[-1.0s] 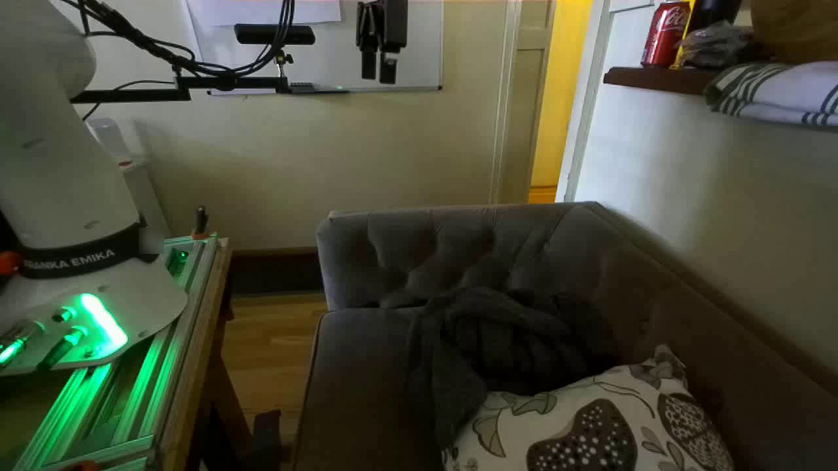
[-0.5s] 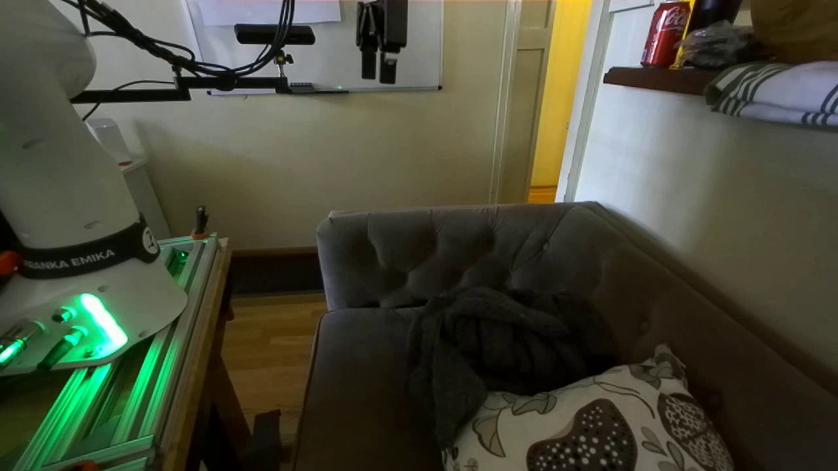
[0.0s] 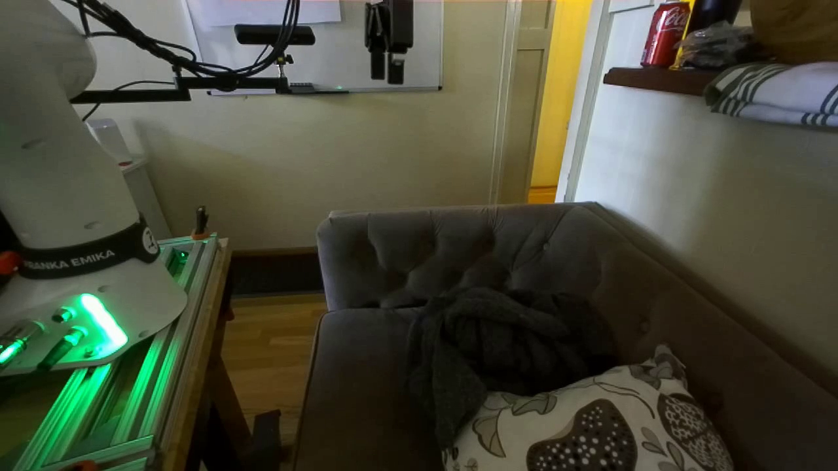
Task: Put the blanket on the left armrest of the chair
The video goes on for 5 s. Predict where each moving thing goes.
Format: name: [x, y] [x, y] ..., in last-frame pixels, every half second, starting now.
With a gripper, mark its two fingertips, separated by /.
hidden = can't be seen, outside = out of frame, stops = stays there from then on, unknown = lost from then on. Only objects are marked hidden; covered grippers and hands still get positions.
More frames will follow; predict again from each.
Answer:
dark grey blanket: [504, 351] [504, 351] [504, 351] [504, 351] [504, 351] [504, 351] [501, 339] [487, 312] [476, 298] [471, 289] [468, 279]
gripper: [399, 83]/[382, 80] [474, 158]/[468, 143] [508, 262]/[513, 239] [511, 311]/[518, 287] [503, 330]/[510, 310] [500, 327]/[502, 320] [493, 290]/[493, 288] [477, 193]/[477, 192] [460, 150]/[459, 149] [464, 141]/[463, 140] [452, 106]/[450, 106]

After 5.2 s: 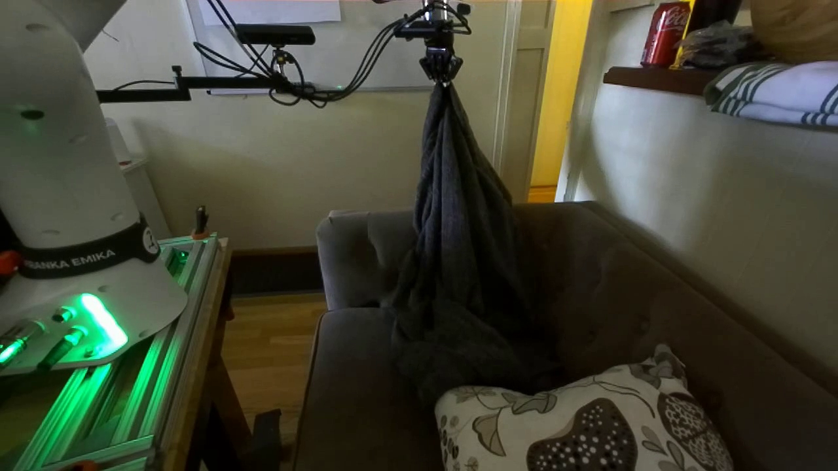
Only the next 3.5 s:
dark grey blanket: [467, 275] [466, 273] [467, 271] [466, 267] [463, 269] [462, 283] [463, 294] [463, 294]
gripper: [444, 96]/[442, 96] [442, 93]/[440, 93] [448, 91]/[446, 91] [441, 81]/[439, 81] [433, 73]/[431, 74] [435, 65]/[425, 69] [475, 49]/[448, 60] [519, 50]/[484, 62]

